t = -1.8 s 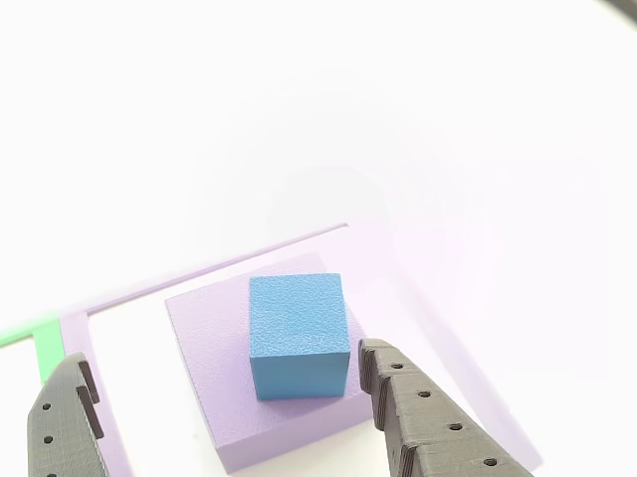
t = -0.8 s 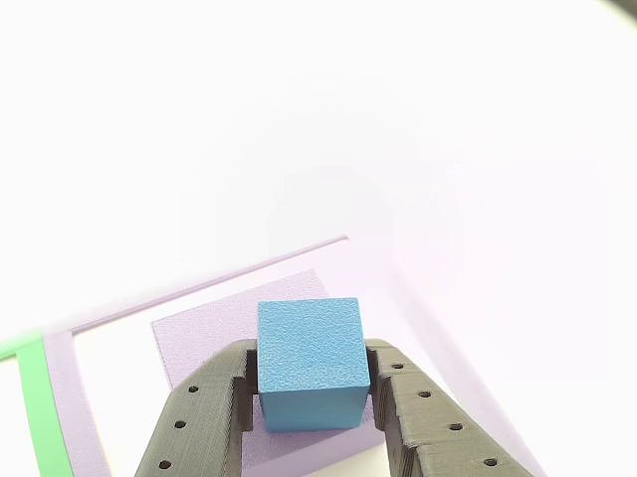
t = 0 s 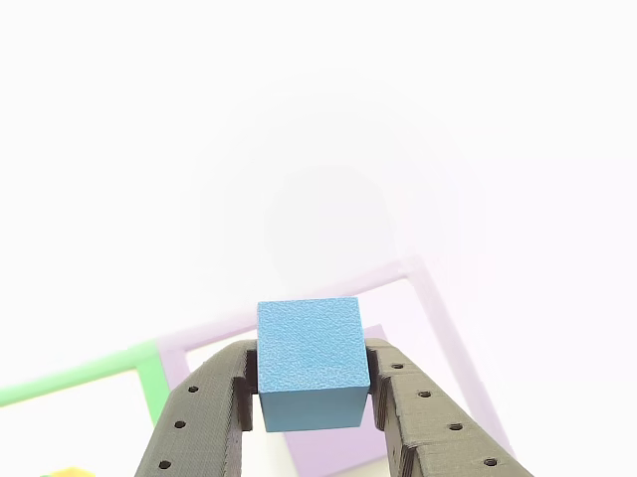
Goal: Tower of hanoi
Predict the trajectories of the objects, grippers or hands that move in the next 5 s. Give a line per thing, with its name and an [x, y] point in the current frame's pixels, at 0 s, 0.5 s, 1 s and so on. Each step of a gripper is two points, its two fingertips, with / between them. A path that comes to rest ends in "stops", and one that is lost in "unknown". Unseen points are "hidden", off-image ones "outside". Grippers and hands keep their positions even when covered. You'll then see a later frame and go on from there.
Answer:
small blue cube: [313, 364] [313, 364] [313, 364] [313, 364] [313, 364] [313, 364] [313, 364] [311, 372] [303, 415] [279, 457] [222, 370]
large purple block: [334, 402] [379, 273] [432, 199] [522, 261] [606, 383] [609, 387] [610, 383] [610, 384] [604, 406] [562, 429] [452, 325]
green block: hidden [156, 357] [231, 246] [284, 297] [322, 415] [321, 417] [318, 415] [313, 418] [305, 443] [281, 466] [228, 372]
black robot gripper: [252, 343]/[369, 342] [252, 343]/[369, 342] [252, 343]/[369, 342] [252, 343]/[369, 342] [252, 343]/[369, 342] [252, 343]/[369, 342] [252, 343]/[369, 342] [235, 344]/[369, 342] [149, 349]/[367, 342] [89, 354]/[365, 342] [181, 350]/[365, 342]

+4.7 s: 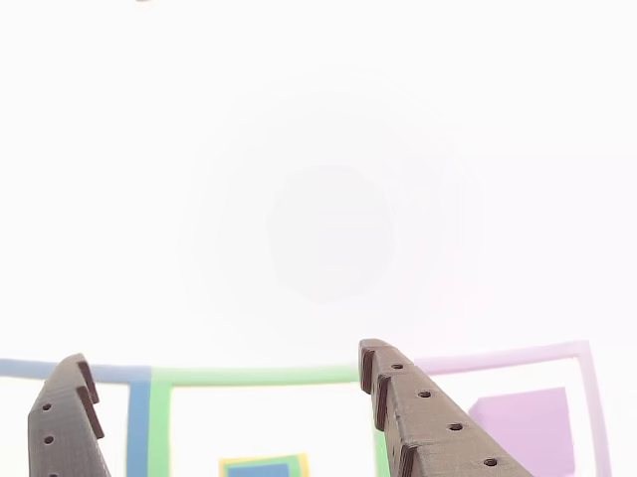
small blue cube: [259, 473] [197, 302] [134, 246] [30, 333] hidden hidden hidden hidden hidden hidden hidden
large purple block: [524, 439] [404, 250] [329, 166] [237, 200] [199, 289] [182, 353] [170, 367] [159, 365] [199, 364] [230, 371] [247, 380]
green block: [263, 473] [206, 305] [146, 250] [44, 330] hidden hidden hidden hidden hidden hidden hidden
black robot gripper: [80, 356]/[365, 342] [249, 346]/[365, 342] [279, 344]/[365, 342] [92, 361]/[365, 342] [19, 390]/[365, 342] [0, 409]/[365, 342] [0, 409]/[365, 342] [0, 409]/[365, 342] [6, 390]/[365, 342] [27, 369]/[365, 342] [108, 352]/[365, 342]

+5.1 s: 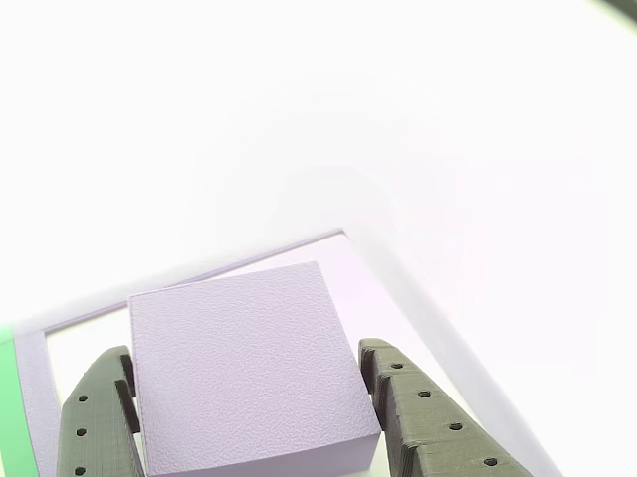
small blue cube: hidden hidden hidden hidden hidden [416, 354] [535, 407] [618, 463] hidden hidden hidden
green block: hidden hidden hidden hidden hidden [410, 355] [521, 408] [596, 464] hidden hidden hidden

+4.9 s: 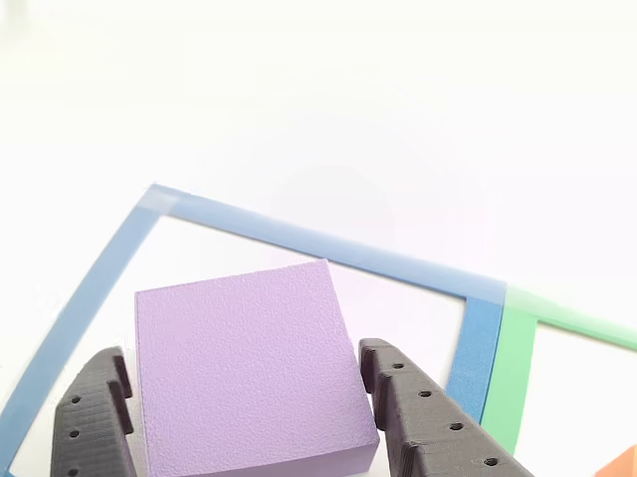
small blue cube: hidden hidden [496, 417] [301, 234] [255, 275] [237, 343] [234, 387] [254, 397] [277, 384] [301, 381] [308, 380]
large purple block: [255, 378] [257, 419] [235, 330] [126, 228] [68, 280] [29, 344] [6, 386] [5, 394] [9, 381] [14, 376] [52, 365]
green block: hidden hidden [481, 414] [302, 240] [260, 282] [246, 356] [245, 406] [263, 420] [283, 412] [303, 409] hidden
black robot gripper: [117, 349]/[365, 342] [148, 346]/[365, 342] [257, 343]/[365, 342] [296, 345]/[365, 342] [138, 346]/[365, 342] [100, 352]/[365, 342] [80, 355]/[365, 342] [85, 354]/[365, 342] [124, 348]/[365, 342] [202, 343]/[365, 342] [228, 342]/[366, 342]

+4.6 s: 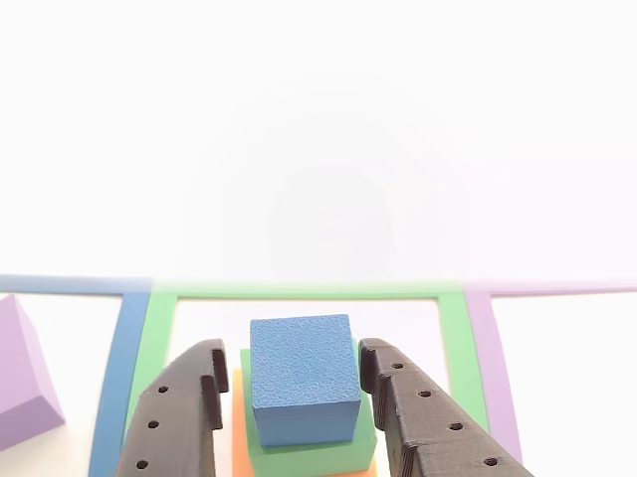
small blue cube: [306, 381] [308, 380] [311, 379] [313, 379] [313, 379] [313, 379] [313, 379] [313, 379] [308, 383] [284, 404] [260, 426]
large purple block: [15, 376] [61, 363] [108, 350] [154, 339] [195, 333] [237, 327] [262, 357] [288, 388] [305, 415] [287, 426] [268, 437]
green block: [308, 409] hidden hidden hidden hidden [491, 413] hidden hidden hidden hidden hidden
black robot gripper: [219, 342]/[365, 342] [231, 342]/[366, 342] [242, 343]/[367, 342] [252, 343]/[367, 342] [252, 343]/[367, 342] [252, 343]/[367, 342] [252, 343]/[367, 342] [252, 343]/[367, 342] [248, 343]/[367, 342] [231, 342]/[366, 342] [213, 342]/[366, 342]

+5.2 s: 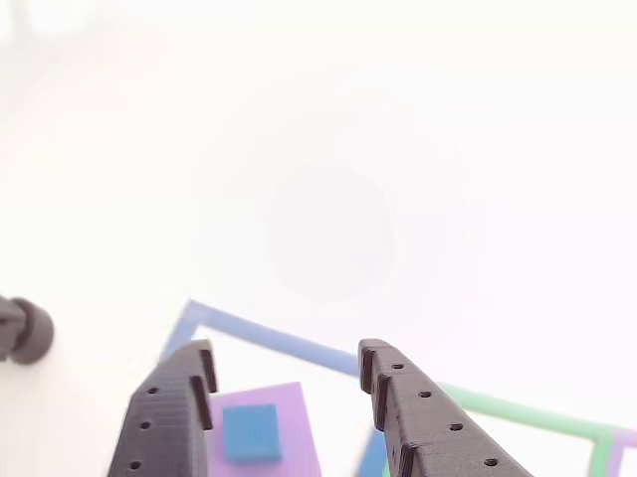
small blue cube: [251, 434] [152, 305] [73, 278] [7, 319] hidden hidden hidden hidden hidden hidden hidden
large purple block: [261, 441] [163, 313] [85, 288] [22, 332] [1, 403] [2, 396] [2, 390] [3, 383] [5, 369] [23, 351] [45, 332]
green block: hidden [292, 272] [268, 295] [230, 332] [182, 383] [213, 379] [244, 375] [275, 372] [289, 377] [292, 376] [293, 373]
black robot gripper: [206, 342]/[365, 342] [280, 345]/[365, 342] [223, 350]/[365, 342] [78, 356]/[365, 342] [49, 362]/[365, 342] [59, 360]/[365, 342] [69, 358]/[365, 342] [80, 356]/[365, 342] [176, 345]/[366, 342] [199, 343]/[367, 342] [203, 342]/[368, 342]

